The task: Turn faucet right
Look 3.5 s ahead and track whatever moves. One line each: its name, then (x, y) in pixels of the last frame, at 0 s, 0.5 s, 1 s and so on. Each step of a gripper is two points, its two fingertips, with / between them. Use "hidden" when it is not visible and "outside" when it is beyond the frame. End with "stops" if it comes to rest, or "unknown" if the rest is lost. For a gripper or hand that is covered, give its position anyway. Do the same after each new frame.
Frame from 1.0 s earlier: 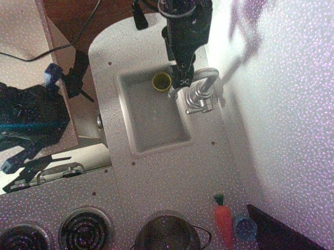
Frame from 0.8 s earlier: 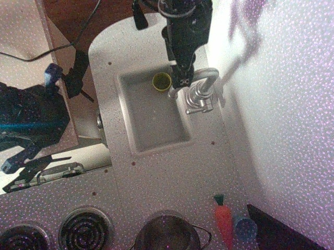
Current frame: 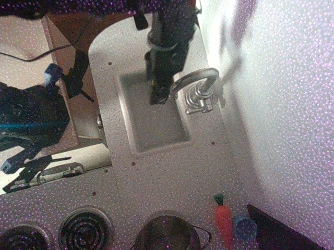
silver faucet spout: (198, 80) hidden (207, 95) (206, 95) (206, 95) (207, 96) (222, 97) (222, 97)
black robot gripper: (155, 104)/(161, 103) (188, 119)/(194, 119) (193, 124)/(199, 124) (183, 122)/(189, 121) (179, 115)/(185, 114) (178, 123)/(184, 123) (196, 136)/(202, 136) (186, 139)/(193, 138)

